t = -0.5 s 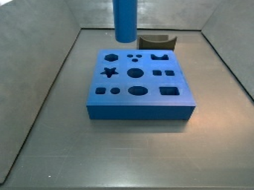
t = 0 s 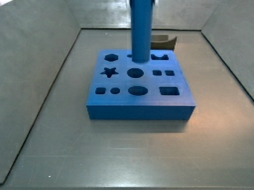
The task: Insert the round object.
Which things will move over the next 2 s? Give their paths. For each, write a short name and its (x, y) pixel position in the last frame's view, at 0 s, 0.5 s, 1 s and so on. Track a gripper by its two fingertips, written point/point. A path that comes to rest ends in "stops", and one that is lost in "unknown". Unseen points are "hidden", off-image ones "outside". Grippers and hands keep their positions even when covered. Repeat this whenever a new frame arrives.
blue cylinder: (141, 25) (136, 37) (137, 44) (137, 46) (134, 54)
gripper: (152, 4)/(131, 6) (146, 22)/(127, 23) (147, 29)/(129, 29) (146, 29)/(129, 30) (141, 37)/(124, 38)

